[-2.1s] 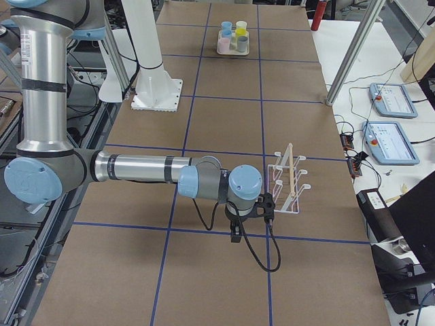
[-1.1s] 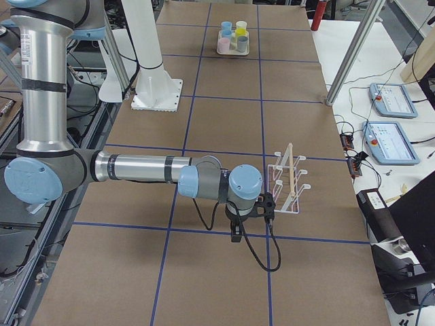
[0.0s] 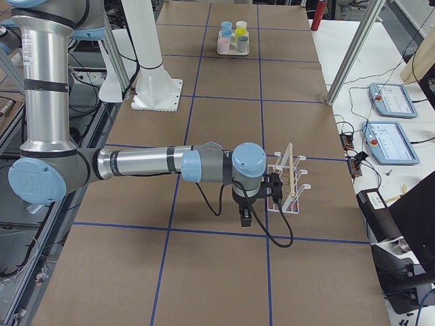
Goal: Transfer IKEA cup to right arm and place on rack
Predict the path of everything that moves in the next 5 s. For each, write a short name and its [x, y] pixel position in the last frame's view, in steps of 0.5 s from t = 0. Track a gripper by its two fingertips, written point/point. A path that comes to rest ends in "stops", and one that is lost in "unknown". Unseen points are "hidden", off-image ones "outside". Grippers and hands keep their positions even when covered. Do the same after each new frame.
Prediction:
white cup: [241, 27] [241, 27] [241, 27] [241, 27] [241, 27] [241, 27] [241, 27] [245, 24] [252, 18] [259, 12] [266, 9]
robot's left gripper: outside outside outside/[257, 4] [254, 7]/[250, 12] [249, 12]/[245, 17] [246, 18]/[243, 23] [245, 21]/[242, 25] [243, 24]/[242, 26] [243, 24]/[243, 24] [252, 11]/[252, 11] [270, 1]/[270, 1]
robot's right gripper: [243, 194]/[246, 218] [260, 165]/[264, 188] [262, 143]/[270, 163] [267, 128]/[275, 147] [273, 112]/[279, 130] [274, 100]/[279, 118] [273, 92]/[277, 109] [272, 88]/[276, 104] [272, 87]/[276, 103] [272, 86]/[275, 102] [273, 79]/[275, 94]

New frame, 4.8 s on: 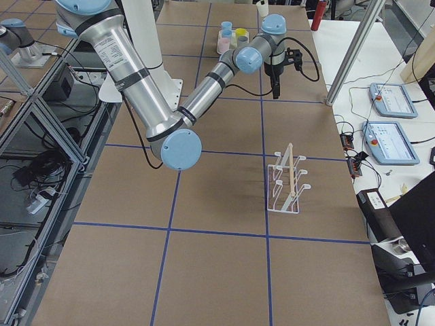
white cup: [262, 8] [271, 11] [276, 15] [273, 20] [271, 26] [271, 32] [272, 34] [271, 36] [271, 38] stops
robot's left gripper: [262, 4]/[262, 4] [274, 2]/[274, 2] [275, 16]/[275, 16] [270, 31]/[270, 31] [266, 31]/[266, 31] [266, 36]/[266, 36] [266, 36]/[267, 35] [264, 40]/[264, 40] [263, 42]/[264, 42] stops
robot's right gripper: [273, 83]/[275, 98] [275, 72]/[276, 87] [278, 55]/[275, 71] [277, 41]/[272, 60] [277, 35]/[272, 54] [274, 30]/[269, 49] stops

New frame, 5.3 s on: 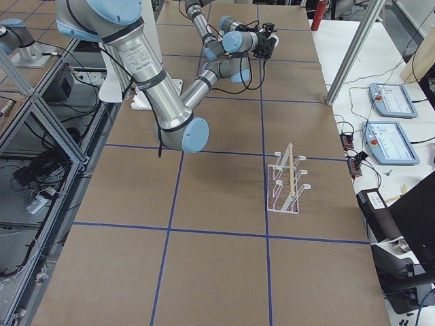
white cup: [271, 41] [271, 42] [272, 42] [273, 43] [285, 65] [298, 90] [296, 117] [294, 144] [290, 162] [284, 166] [279, 171]
robot's left gripper: [263, 44]/[263, 44] [263, 45]/[263, 44] [262, 47]/[264, 43] [257, 52]/[265, 36] [257, 52]/[265, 35] [256, 54]/[261, 37] [257, 57]/[260, 41] [262, 57]/[265, 42] stops
robot's right gripper: [276, 32]/[270, 51] [276, 32]/[270, 50] [276, 36]/[272, 49] [280, 36]/[276, 49] [297, 48]/[293, 62] [307, 82]/[306, 98] [308, 120]/[310, 136] [301, 152]/[304, 167] [291, 159]/[295, 173] [286, 162]/[290, 175] [285, 164]/[289, 177]

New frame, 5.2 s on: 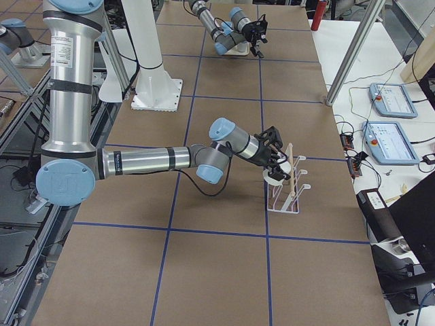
white cup: [277, 173] [280, 179] [279, 179] [279, 179] [280, 178] [281, 177] [283, 176] [283, 172] [283, 168] stops
robot's right gripper: [286, 166]/[290, 178] [287, 171]/[292, 182] [288, 172]/[292, 184] [287, 172]/[291, 184] [289, 169]/[293, 180] [290, 168]/[295, 179] [291, 168]/[295, 180] [292, 167]/[296, 179] [292, 162]/[295, 174] [293, 157]/[293, 170] [289, 159]/[289, 171]

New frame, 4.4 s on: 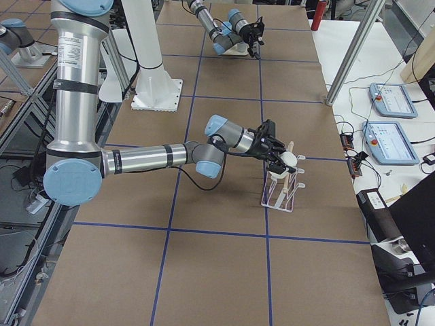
white cup: [283, 165] [281, 167] [279, 168] [276, 170] [277, 171] [278, 173] [277, 175] [277, 176] [280, 175] stops
robot's right gripper: [294, 158]/[295, 171] [290, 159]/[290, 171] [286, 161]/[287, 173] [287, 163]/[287, 175] [288, 165]/[288, 177] [289, 166]/[289, 178] [287, 169]/[287, 180] [287, 171]/[287, 182] [290, 167]/[290, 178] stops

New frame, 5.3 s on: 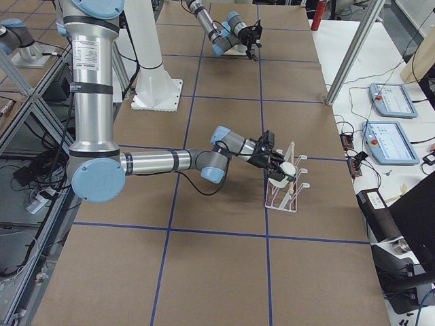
white cup: [283, 175] [281, 179] [280, 182] [279, 186] stops
robot's left gripper: [257, 60]/[260, 47] [257, 60]/[260, 47] [257, 60]/[260, 47] [256, 58]/[259, 46] [263, 39]/[265, 28] [271, 14]/[272, 7] [272, 4]/[271, 1] outside/[272, 2] [260, 10]/[256, 16] [251, 20]/[246, 26] [246, 24]/[242, 29]
robot's right gripper: [292, 169]/[293, 179] [293, 172]/[294, 184] [292, 169]/[294, 184] [294, 161]/[298, 178] [294, 146]/[298, 165] [287, 116]/[288, 136] [282, 86]/[280, 108] [279, 73]/[276, 95] stops

